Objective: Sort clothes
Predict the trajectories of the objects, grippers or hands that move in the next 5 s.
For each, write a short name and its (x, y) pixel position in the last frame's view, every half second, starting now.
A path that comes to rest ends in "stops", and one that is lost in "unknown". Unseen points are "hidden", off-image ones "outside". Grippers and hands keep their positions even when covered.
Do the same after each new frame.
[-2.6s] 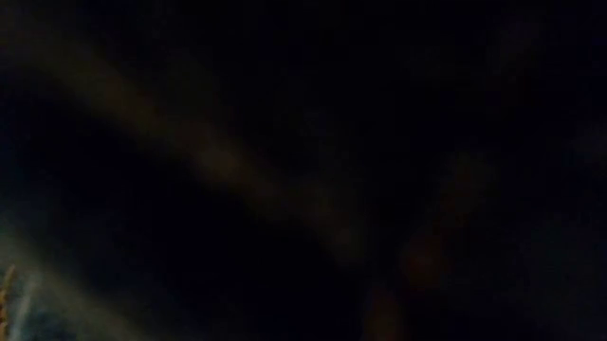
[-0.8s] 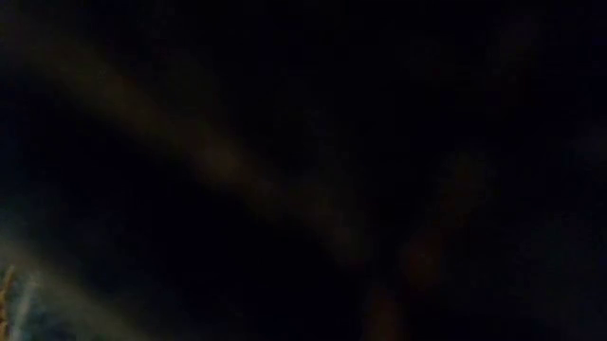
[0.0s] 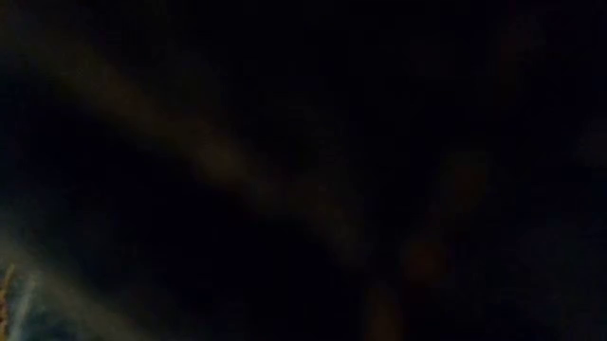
blue denim jeans: (303, 170) (303, 170) (303, 170) (303, 170) (303, 170) (303, 170) (303, 170) (303, 170) (305, 170) (332, 168) (333, 168)

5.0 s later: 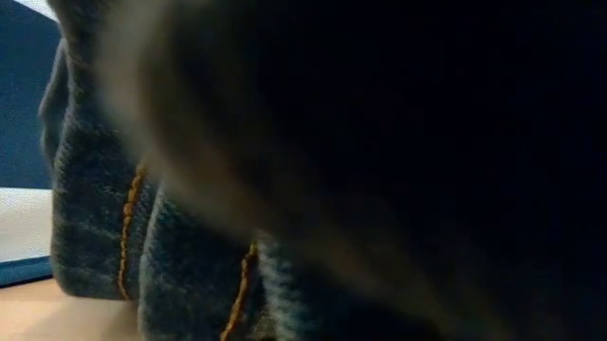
blue denim jeans: (333, 168) (334, 167) (326, 166) (319, 165) (310, 167) (293, 177) (276, 187) (283, 183) (295, 174) (303, 169) (309, 167)

